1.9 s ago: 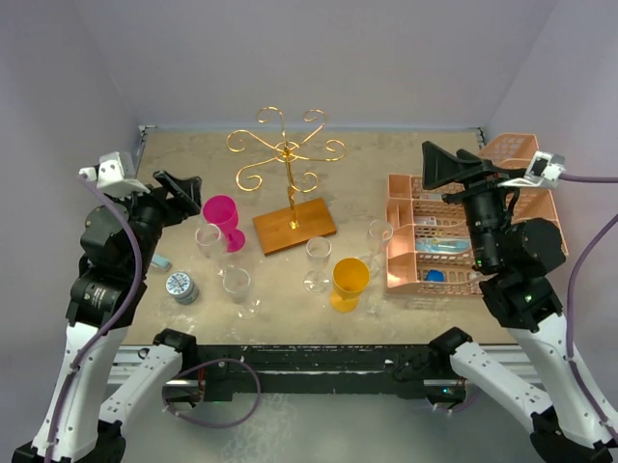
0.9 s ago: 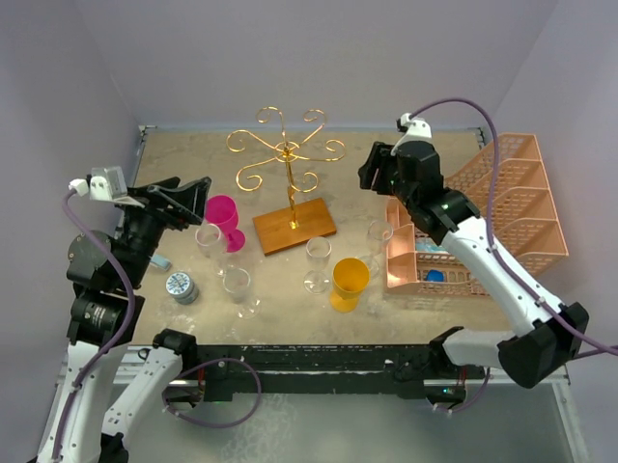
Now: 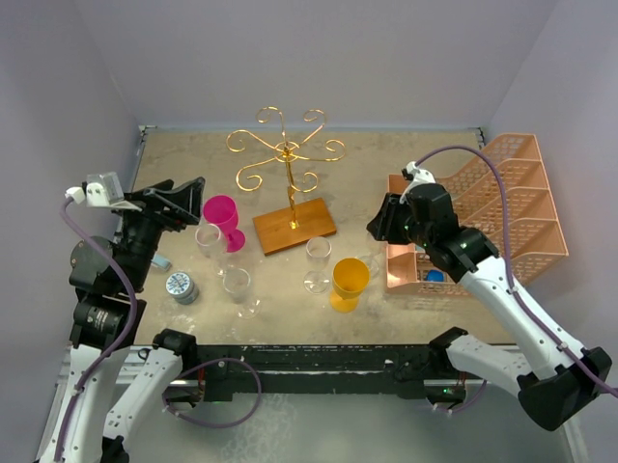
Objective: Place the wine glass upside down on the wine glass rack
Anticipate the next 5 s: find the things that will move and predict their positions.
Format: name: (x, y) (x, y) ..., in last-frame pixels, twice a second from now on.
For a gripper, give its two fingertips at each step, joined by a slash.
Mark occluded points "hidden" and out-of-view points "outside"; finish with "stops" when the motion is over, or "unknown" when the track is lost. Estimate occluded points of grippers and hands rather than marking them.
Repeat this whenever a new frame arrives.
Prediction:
clear wine glass: (375, 247) (375, 238) (375, 229) (378, 216) (418, 161) (440, 130) (395, 134) (373, 140) (359, 142) (346, 145) (335, 147)
robot's left gripper: (173, 178)/(201, 177) (163, 179)/(193, 178) (155, 182)/(187, 179) (160, 177)/(191, 176) (221, 158)/(237, 163) (257, 138)/(260, 139) (312, 142)/(319, 139) (327, 125)/(330, 119) (318, 116)/(317, 113) (307, 107)/(307, 107) (299, 109)/(299, 109)
robot's right gripper: (369, 225)/(382, 226) (369, 222)/(378, 223) (376, 220)/(377, 220) (390, 197)/(391, 198) (441, 163)/(441, 163) (477, 147)/(477, 147) (433, 149)/(433, 149) (404, 159)/(404, 159) (398, 162)/(398, 162) (386, 166)/(386, 166) (375, 189)/(383, 183)

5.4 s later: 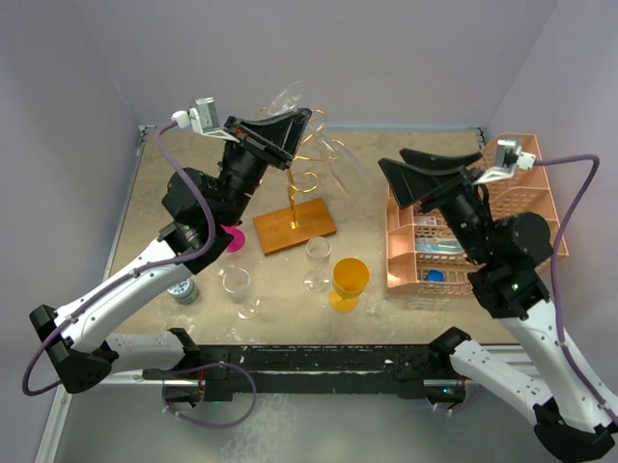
clear wine glass: (326, 150) (328, 167) (328, 174) (326, 178) (327, 180) (355, 167) (375, 156) (383, 152) (366, 156) (350, 159) (336, 161)
robot's left gripper: (306, 108)/(306, 108) (331, 130)/(332, 130) (334, 142)/(334, 143) (333, 148)/(333, 148) (334, 152)/(335, 153) (311, 148)/(330, 165) (259, 158)/(280, 170) (238, 164)/(261, 176) stops
robot's right gripper: (379, 156)/(399, 147) (320, 160)/(335, 138) (315, 165)/(318, 158) (313, 173)/(315, 163) (314, 168)/(314, 166) (342, 150)/(343, 148) (378, 128)/(379, 128) (378, 134)/(379, 133) (360, 143)/(361, 142) (329, 152)/(329, 150) (324, 152)/(325, 151)

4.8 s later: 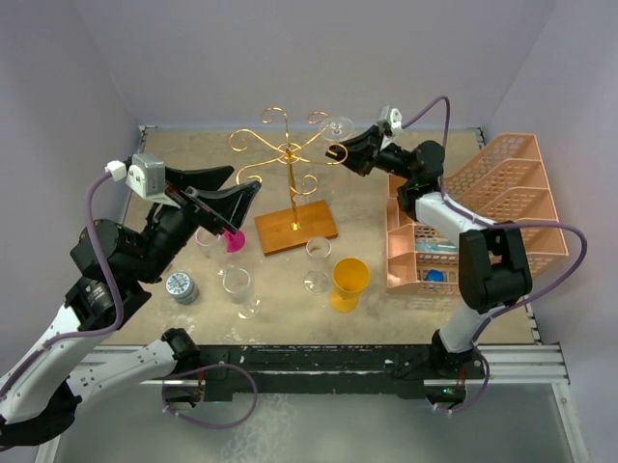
clear wine glass: (341, 159) (331, 163) (326, 170) (329, 176) (335, 170) (335, 172) stops
robot's left gripper: (236, 166)/(259, 180) (236, 167)/(260, 181) (236, 167)/(260, 181) (233, 168)/(257, 182) (230, 169)/(253, 183) (229, 169)/(252, 183) (229, 170)/(253, 183) (227, 174)/(251, 187) (241, 196)/(264, 207) (217, 203)/(243, 204) (185, 205)/(212, 199)
robot's right gripper: (327, 150)/(327, 149) (318, 155)/(318, 154) (317, 164)/(317, 162) (323, 171)/(323, 169) (331, 157)/(332, 156) (329, 158)/(330, 156) (325, 165)/(330, 155) (339, 176)/(352, 160) (362, 183)/(376, 175) (327, 217)/(342, 210) (293, 254)/(305, 250)

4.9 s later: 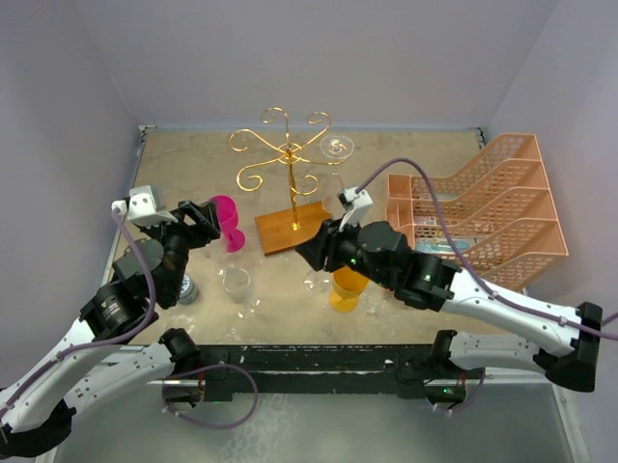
clear wine glass: (318, 263) (318, 263) (318, 263) (319, 264) (317, 264) (315, 247) (311, 224) (284, 210) (244, 182) (235, 162) (233, 162)
robot's left gripper: (187, 205)/(214, 200) (182, 205)/(209, 199) (180, 206)/(207, 198) (180, 206)/(206, 199) (180, 206)/(206, 199) (181, 206)/(207, 199) (192, 204)/(215, 198) (160, 198)/(168, 190) (156, 201)/(157, 188) (196, 177)/(199, 162) (198, 160)/(197, 148)
robot's right gripper: (298, 245)/(309, 241) (298, 248)/(310, 246) (299, 249)/(310, 247) (300, 249)/(307, 248) (305, 244)/(308, 243) (311, 239)/(312, 239) (337, 212)/(338, 212) (320, 203)/(321, 202) (281, 175)/(282, 174) (279, 158)/(280, 158) (280, 164)/(280, 164)

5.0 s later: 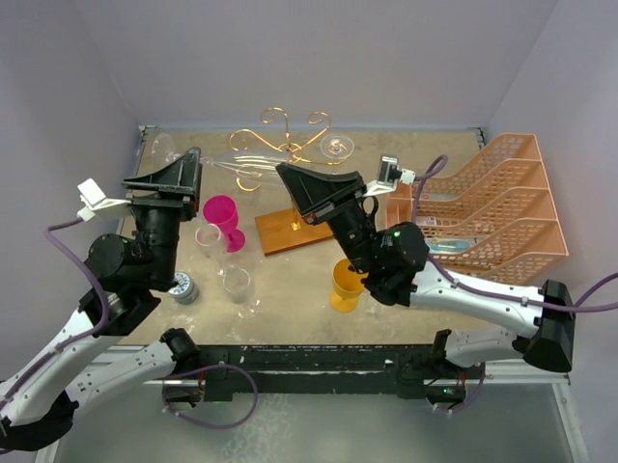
clear wine glass: (234, 161) (228, 177) (226, 180) (216, 190) (234, 209) (245, 223) (249, 229) (258, 230) (263, 225) (265, 218) (265, 212)
robot's left gripper: (199, 161)/(199, 148) (188, 155)/(186, 150) (184, 149)/(184, 148) (187, 139)/(188, 139) (246, 172)/(247, 173) (260, 189)/(261, 190) (265, 198)/(266, 199) (239, 194)/(257, 212) (180, 194)/(202, 196) (172, 198)/(194, 194) (175, 200)/(198, 195)
robot's right gripper: (281, 163)/(281, 163) (276, 176)/(276, 176) (281, 191)/(284, 186) (282, 217)/(293, 203) (239, 221)/(251, 197) (235, 215)/(239, 206) (235, 216)/(235, 214) (258, 211)/(259, 210) (263, 204)/(264, 203) (262, 203)/(263, 202) (263, 197)/(264, 196)

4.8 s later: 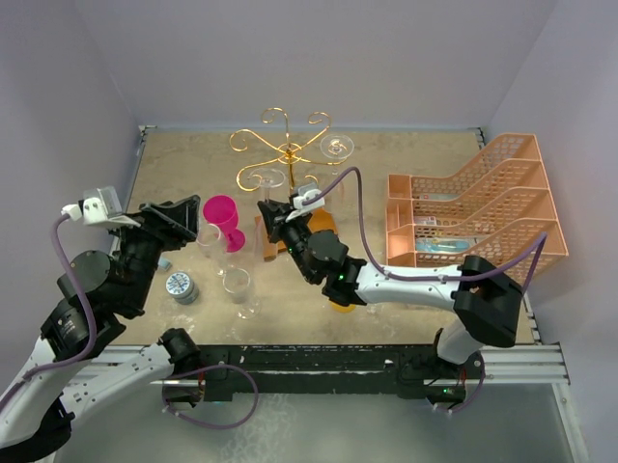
clear wine glass: (266, 215) (264, 209) (263, 203) (256, 202) (250, 205) (258, 210) (264, 211) (261, 210) (258, 207) stops
robot's left gripper: (174, 199)/(197, 195) (176, 199)/(199, 195) (177, 200)/(200, 195) (176, 199)/(200, 195) (176, 200)/(199, 195) (174, 200)/(198, 195) (174, 200)/(197, 195) (174, 200)/(196, 195) (173, 203)/(197, 198) (175, 211)/(201, 206) (187, 221)/(212, 216)
robot's right gripper: (263, 200)/(264, 199) (262, 193)/(263, 192) (260, 189)/(261, 188) (251, 190)/(252, 189) (242, 194)/(243, 193) (252, 199)/(253, 198) (256, 197)/(259, 196) (254, 199)/(261, 195) (248, 208)/(265, 198) (262, 228)/(279, 216) (305, 256)/(324, 251)

